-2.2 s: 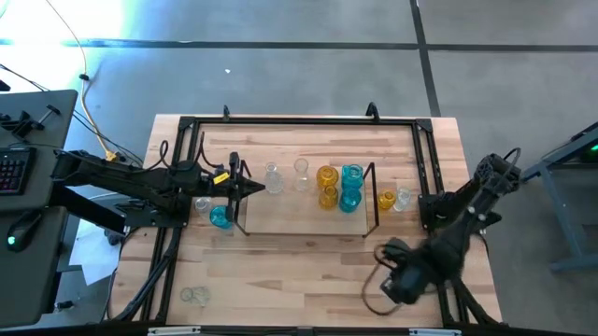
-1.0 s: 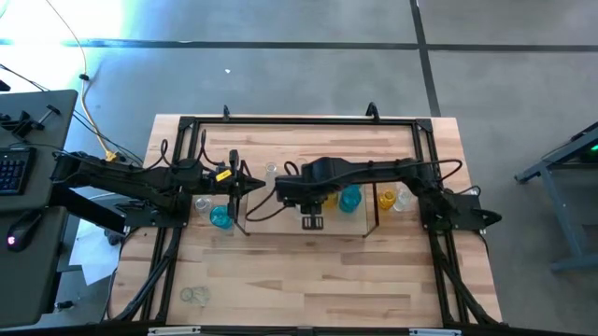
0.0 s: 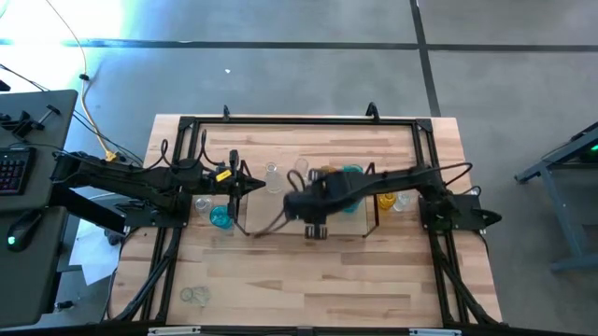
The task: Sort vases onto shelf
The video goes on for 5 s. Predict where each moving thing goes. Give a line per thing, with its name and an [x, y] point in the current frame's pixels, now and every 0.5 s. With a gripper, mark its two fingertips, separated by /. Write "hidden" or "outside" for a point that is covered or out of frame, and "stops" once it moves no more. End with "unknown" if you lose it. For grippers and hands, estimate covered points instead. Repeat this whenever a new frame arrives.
robot's left gripper: [266, 184]/[266, 184] [266, 185]/[266, 185] [266, 185]/[266, 185] [266, 185]/[266, 185] [266, 185]/[266, 185] [266, 192]/[266, 192] [257, 211]/[257, 211] [221, 248]/[220, 248] [196, 275]/[196, 284] [190, 285]/[191, 294] [186, 286]/[186, 296]
robot's right gripper: [309, 212]/[310, 202] [308, 228]/[308, 227] [308, 210]/[308, 210] [305, 205]/[305, 205] [303, 207]/[303, 207] [299, 231]/[299, 231] [320, 225]/[320, 225] [326, 220]/[326, 220] stops

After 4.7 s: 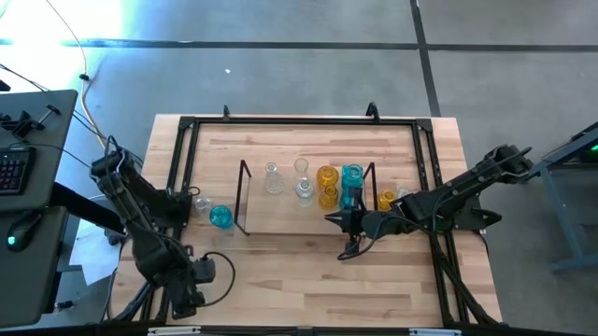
small clear glass vase: hidden hidden hidden [235, 246] [257, 222] [273, 203] [271, 206] [271, 207] [271, 207] hidden hidden
robot's left gripper: [191, 285]/[191, 295] [188, 285]/[188, 293] [192, 287]/[192, 288] [230, 246]/[230, 247] [271, 205]/[271, 205] [269, 196]/[269, 196] [266, 198]/[266, 198] [267, 195]/[267, 199] [274, 188]/[273, 193] [265, 219]/[265, 219] [267, 209]/[267, 209]

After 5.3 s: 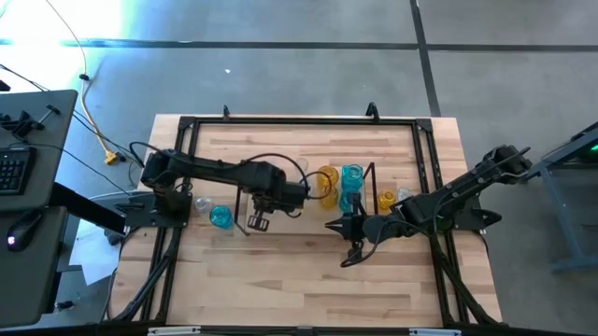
robot's left gripper: [268, 203]/[268, 203] [272, 198]/[272, 198] [272, 194]/[272, 194] [273, 210]/[273, 210] [250, 210]/[250, 210] [214, 220]/[214, 220] [198, 207]/[199, 212] [201, 204]/[201, 212] [202, 203]/[203, 209] stops

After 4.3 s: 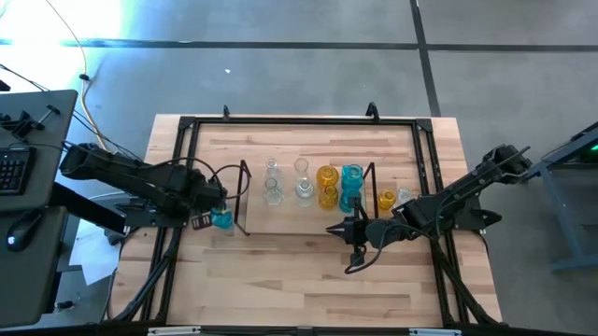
clear textured glass vase: hidden hidden [210, 202] [230, 191] [256, 203] [268, 216] hidden [275, 217] [274, 216] stops
robot's left gripper: [204, 201]/[205, 206] [205, 205]/[205, 207] [202, 198]/[202, 199] [222, 183]/[222, 184] [254, 201]/[254, 203] [267, 214]/[267, 215] [272, 218]/[272, 219] [271, 215]/[271, 216] [269, 214]/[269, 216] [267, 209]/[267, 216] [267, 206]/[266, 211]

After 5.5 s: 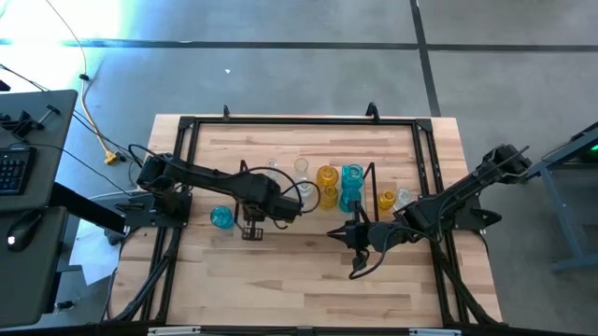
robot's left gripper: [254, 210]/[254, 211] [259, 209]/[259, 209] [261, 209]/[261, 209] [265, 215]/[265, 215] [260, 205]/[260, 205] [252, 187]/[252, 187] [247, 176]/[247, 176] stops
robot's right gripper: [327, 235]/[327, 235] [327, 235]/[327, 235] [327, 235]/[327, 235] [331, 234]/[331, 234] [355, 218]/[355, 218] [389, 199]/[389, 199] [407, 192]/[412, 188] [402, 202]/[405, 196] [400, 204]/[404, 194] [401, 201]/[406, 191] [402, 198]/[404, 192]

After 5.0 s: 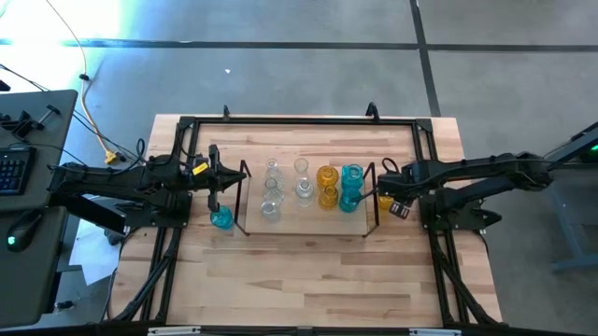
clear textured glass vase: hidden hidden hidden hidden [400, 194] [395, 187] [381, 183] [353, 190] hidden hidden hidden
robot's right gripper: [402, 198]/[404, 192] [398, 203]/[400, 198] [399, 198]/[400, 198] [402, 194]/[402, 194] [409, 188]/[410, 188] [400, 185]/[400, 185] [397, 182]/[397, 182] [362, 193]/[362, 192] [319, 224]/[319, 224] [312, 217]/[312, 217] [312, 217]/[311, 217]

